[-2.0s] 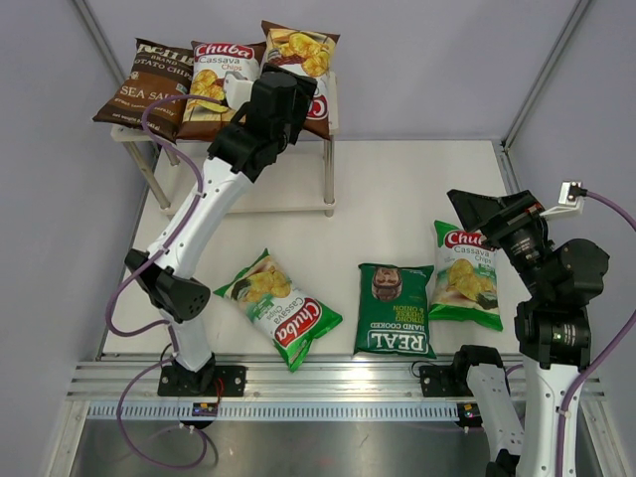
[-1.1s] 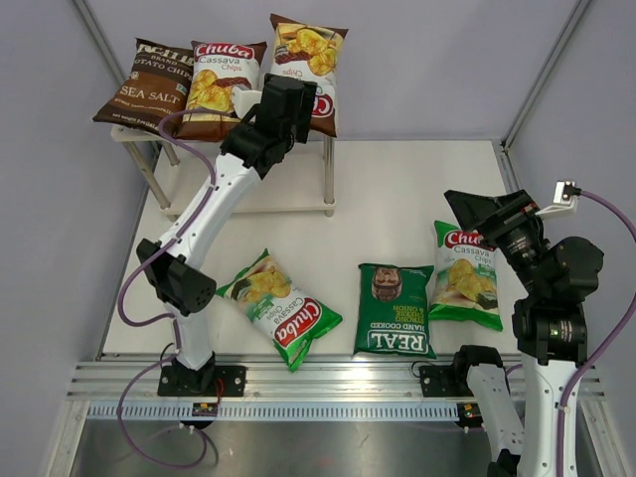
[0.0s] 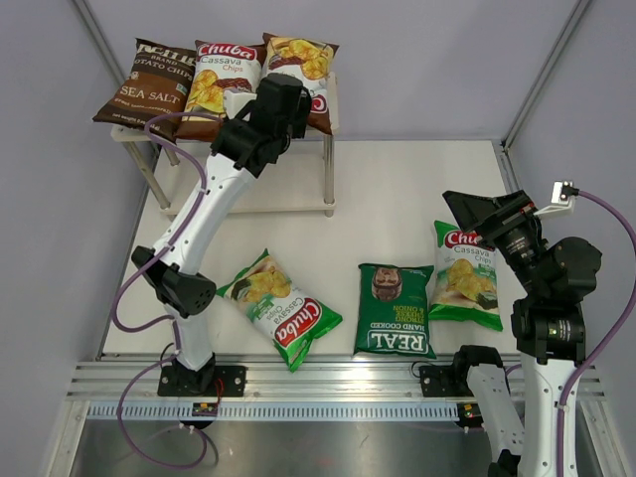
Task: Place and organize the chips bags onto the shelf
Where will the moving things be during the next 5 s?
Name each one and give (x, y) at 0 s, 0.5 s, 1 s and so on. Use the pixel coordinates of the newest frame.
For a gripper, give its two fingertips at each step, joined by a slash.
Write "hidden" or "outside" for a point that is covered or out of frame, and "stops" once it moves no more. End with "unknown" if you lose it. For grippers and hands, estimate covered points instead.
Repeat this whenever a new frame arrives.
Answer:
robot's left gripper: (303, 113)/(304, 97) (299, 126)/(305, 91) (305, 126)/(307, 90) (300, 124)/(300, 88) (298, 124)/(299, 84) (295, 131)/(298, 88) (262, 142)/(269, 100) (179, 223)/(203, 201) (193, 284)/(221, 267) (216, 317)/(240, 295) (213, 316)/(235, 292)
robot's right gripper: (447, 192)/(462, 202) (447, 193)/(461, 203) (446, 197)/(460, 207) (441, 203)/(456, 211) (441, 203)/(456, 211) (441, 204)/(456, 211) (438, 206)/(457, 211) (409, 219)/(418, 225) (330, 268)/(348, 267) (329, 277)/(350, 273) (310, 306)/(330, 301)

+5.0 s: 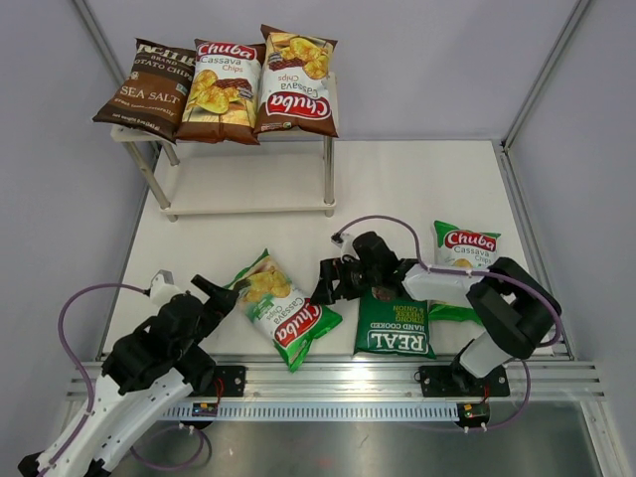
green Chuba cassava chips bag: (279, 308) (282, 300) (298, 277) (321, 239) (317, 239) (304, 247) (282, 251) (259, 252) (232, 201) (202, 171) (198, 172)
robot's left gripper: (213, 316)/(235, 293) (213, 315)/(235, 292) (226, 309)/(249, 291) (273, 302)/(286, 291) (283, 279)/(291, 271) (281, 280)/(290, 273) (268, 278)/(271, 276) (248, 276)/(254, 271) (230, 226)/(235, 219) (202, 190)/(205, 182) (199, 197)/(200, 189)
robot's right gripper: (311, 302)/(332, 297) (311, 311)/(312, 310) (319, 289)/(319, 289) (338, 263)/(338, 263) (329, 265)/(329, 265) (305, 276)/(305, 276) (283, 288)/(284, 288) (310, 272)/(322, 278) (354, 275)/(365, 282) (371, 273)/(379, 278) (373, 272)/(382, 275)

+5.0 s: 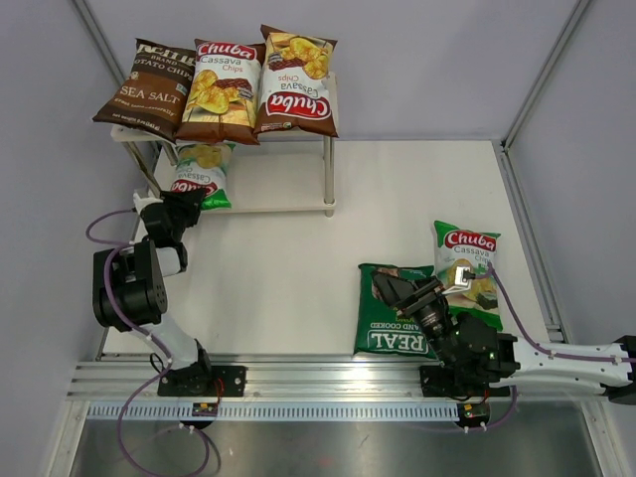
dark green REAL chips bag: (395, 310) (395, 310) (395, 310) (395, 310) (395, 310) (395, 310) (395, 310) (395, 310) (391, 309) (379, 298) (349, 279)
robot's left gripper: (200, 197)/(202, 189) (190, 203)/(191, 188) (187, 202)/(188, 188) (184, 206)/(185, 180) (173, 209)/(176, 181) (179, 219)/(191, 192) (235, 257)/(260, 248) (231, 283)/(258, 284) (236, 289)/(261, 292) (266, 302)/(288, 299) (295, 298)/(314, 302)
robot's right gripper: (372, 272)/(381, 276) (381, 269)/(388, 272) (380, 270)/(388, 273) (363, 255)/(393, 258) (359, 251)/(391, 253) (388, 245)/(421, 254) (409, 253)/(440, 268) (409, 278)/(438, 295) (398, 289)/(406, 295) (391, 276)/(392, 277) (358, 261)/(359, 261)

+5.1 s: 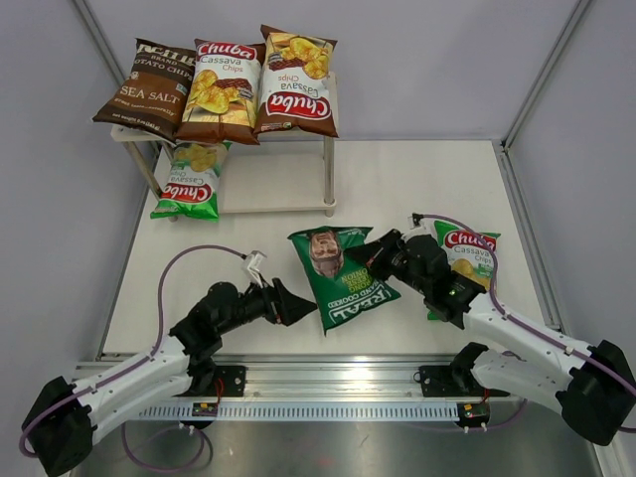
dark green REAL chips bag: (341, 274) (315, 272) (310, 273) (319, 285) (329, 304) (337, 305) (350, 287) (358, 242) (344, 224) (335, 218) (322, 226)
robot's left gripper: (299, 298)/(316, 304) (306, 285)/(314, 297) (305, 295)/(307, 298) (314, 305)/(314, 310) (320, 321)/(318, 326) (322, 328)/(319, 333) (320, 290)/(319, 322) (298, 261)/(297, 290) (293, 244)/(291, 269) (301, 243)/(297, 270) (298, 241)/(297, 253)
robot's right gripper: (347, 251)/(348, 252) (311, 251)/(311, 252) (339, 242)/(349, 248) (351, 286)/(369, 264) (358, 326)/(365, 295) (345, 311)/(352, 295) (358, 285)/(360, 280) (364, 246)/(365, 243) (361, 228)/(361, 225) (350, 222)/(350, 220) (341, 230)/(340, 228)

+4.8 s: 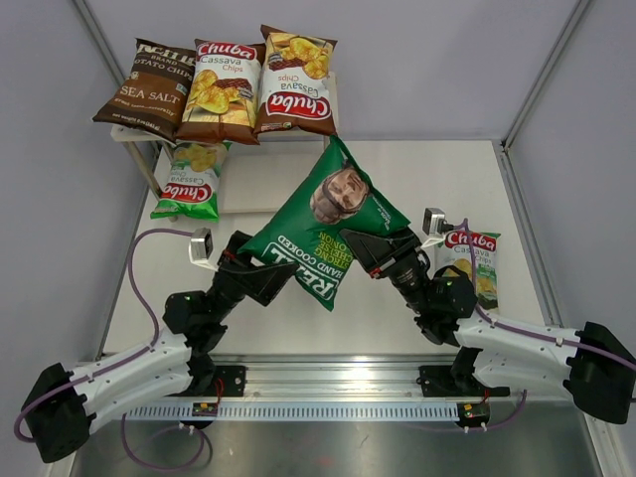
dark green REAL chips bag: (327, 223) (312, 232) (296, 241) (271, 225) (253, 195) (249, 177) (250, 168) (250, 174) stops
robot's left gripper: (299, 239)/(296, 261) (296, 248)/(296, 256) (280, 259)/(283, 262) (258, 246)/(263, 244) (244, 204)/(247, 200) (241, 189)/(244, 183) (243, 180)/(247, 173) (242, 191)/(249, 178) (231, 210)/(244, 189) (217, 210)/(234, 183) (226, 226)/(250, 208)
robot's right gripper: (343, 229)/(342, 226) (348, 243)/(348, 234) (401, 244)/(409, 237) (419, 247)/(430, 242) (430, 248)/(440, 242) (445, 249)/(455, 241) (439, 250)/(451, 243) (423, 250)/(436, 246) (414, 252)/(431, 250) (379, 227)/(412, 235) (433, 211)/(463, 229)

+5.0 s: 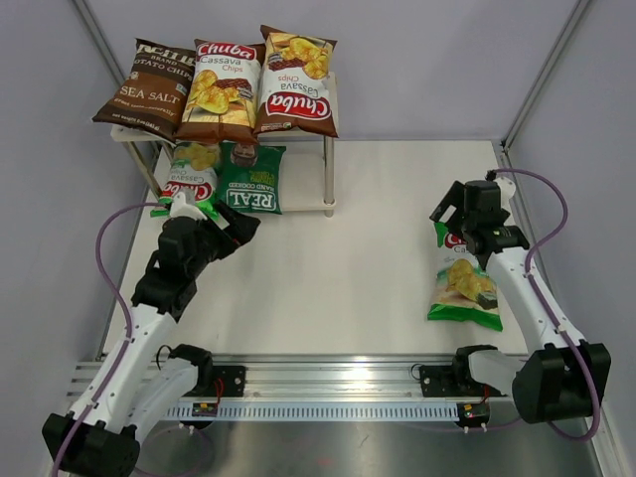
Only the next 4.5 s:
green Chuba cassava chips bag: (466, 275) (466, 275) (457, 275) (438, 275) (412, 268) (398, 253) (396, 242) (395, 234) (393, 226) (391, 230)
robot's left gripper: (232, 235)/(257, 220) (248, 275)/(273, 278) (257, 281)/(277, 292) (264, 283)/(284, 289) (283, 288)/(305, 292) (315, 283)/(335, 293) (342, 269)/(358, 285) (368, 260)/(385, 283) (363, 258)/(383, 282) (378, 269)/(382, 275)
robot's right gripper: (438, 213)/(469, 232) (503, 229)/(520, 260) (469, 235)/(480, 262) (454, 248)/(455, 255) (432, 237)/(431, 242) (422, 222)/(422, 226) (420, 214)/(419, 217) (415, 203)/(413, 205) (415, 197)/(414, 199) (412, 197)/(411, 199)

